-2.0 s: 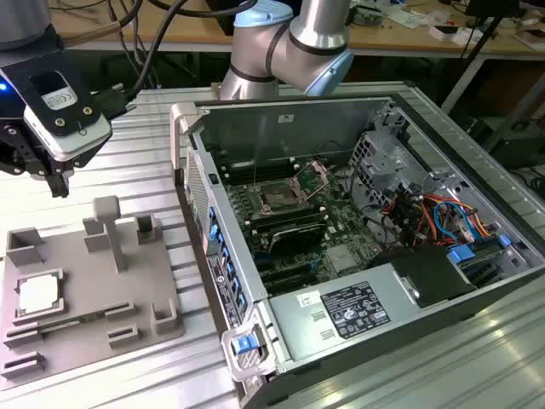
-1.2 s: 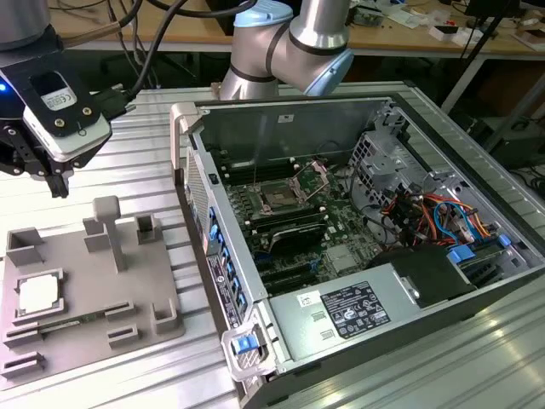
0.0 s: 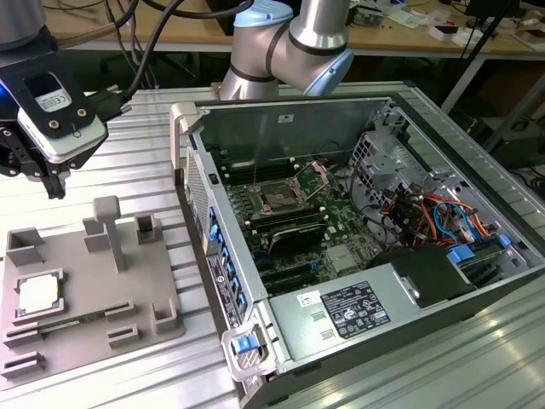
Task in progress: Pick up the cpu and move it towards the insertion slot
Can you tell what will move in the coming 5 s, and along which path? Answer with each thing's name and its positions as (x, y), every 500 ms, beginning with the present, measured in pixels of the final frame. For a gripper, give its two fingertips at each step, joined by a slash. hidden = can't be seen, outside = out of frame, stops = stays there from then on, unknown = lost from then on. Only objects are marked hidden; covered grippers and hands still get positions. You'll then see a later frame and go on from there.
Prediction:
gripper: (63, 203)/(63, 203) (63, 203)/(63, 203) (63, 203)/(63, 203) (60, 204)/(59, 204) (57, 206)/(57, 206) (41, 212)/(41, 212) (30, 218)/(24, 219) (37, 223)/outside (42, 224)/outside stops

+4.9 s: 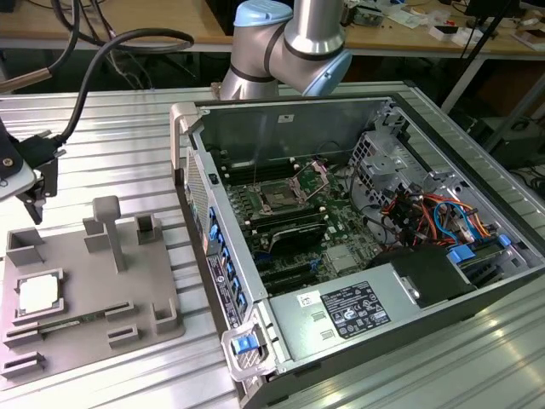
gripper: (42, 226)/outside (45, 236)/outside (46, 244)/outside (48, 249)/outside (48, 251)/outside (48, 251)/outside (48, 251)/outside (49, 251)/outside (52, 258)/(4, 270) (54, 264)/(7, 276) (54, 270)/(7, 282)

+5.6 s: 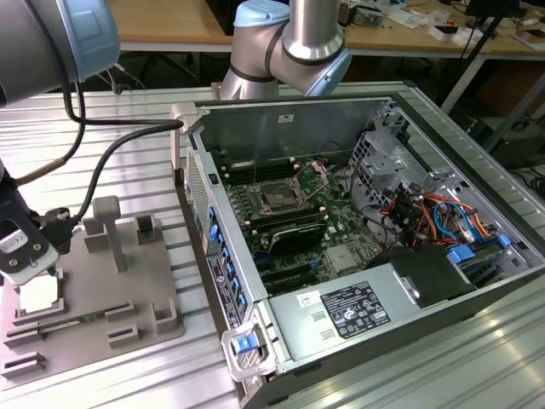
gripper: (57, 276)/(12, 288) (62, 280)/(12, 294) (65, 286)/(16, 299) (67, 289)/(18, 302) (68, 291)/(20, 304) (68, 292)/(21, 305) (69, 294)/(22, 307) (69, 295)/(22, 308) (69, 295)/(22, 308) (70, 295)/(22, 308) (65, 297)/(28, 307)

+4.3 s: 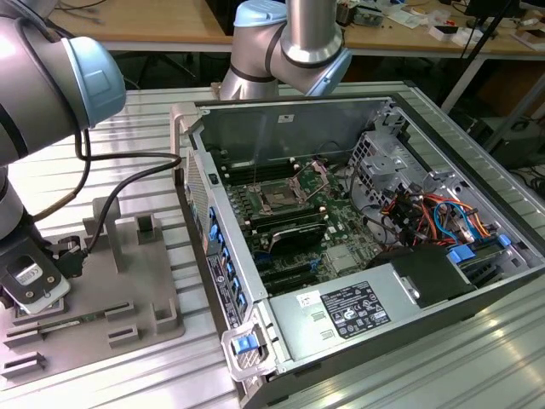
silver square CPU: (38, 293) (37, 293) (37, 293) (37, 293) (36, 292) (35, 291) (34, 290) (32, 287) (31, 286) (30, 284) (27, 281)
gripper: (69, 295)/(22, 308) (67, 296)/(25, 308) (65, 297)/(28, 307) (65, 297)/(29, 307) (65, 296)/(28, 306) (64, 295)/(27, 305) (63, 294)/(26, 304) (62, 291)/(24, 301) (61, 291)/(23, 301) (61, 290)/(23, 300) (59, 287)/(20, 297)

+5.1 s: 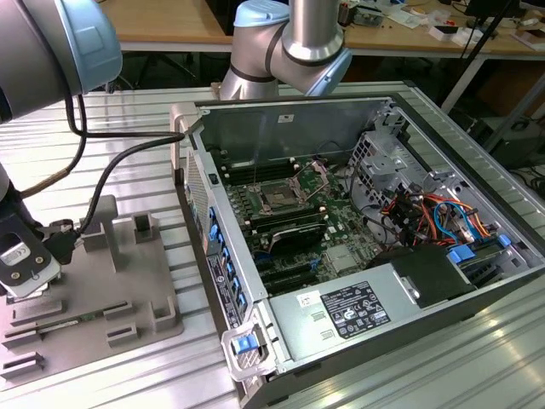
silver square CPU: (26, 280) (24, 277) (21, 273) (20, 271) (18, 269) (17, 267) (16, 265) (13, 260) (9, 255) (6, 249) (3, 242)
gripper: (58, 286)/(19, 296) (55, 281)/(15, 291) (53, 277)/(12, 287) (53, 277)/(11, 287) (53, 277)/(11, 287) (52, 276)/(10, 286) (49, 271)/(6, 282) (46, 267)/(3, 277) (44, 263)/outside (41, 258)/outside (35, 249)/outside

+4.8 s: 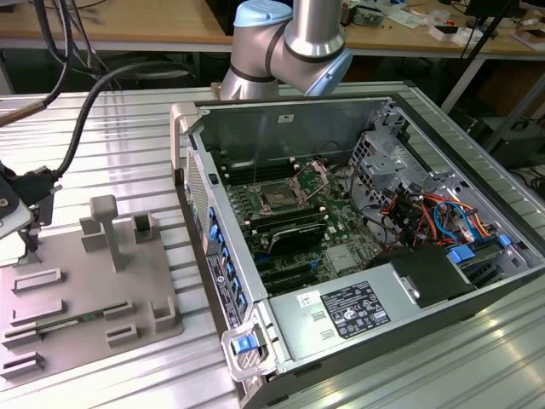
silver square CPU: (3, 246) (2, 236) (0, 226) (0, 217) (0, 210) hidden hidden hidden hidden (0, 188) (0, 186)
gripper: (38, 254)/outside (32, 244)/outside (27, 237)/outside (23, 231)/outside (19, 224)/outside (12, 213)/outside (7, 205)/outside (7, 205)/outside (12, 204)/outside (21, 202)/outside (31, 201)/outside

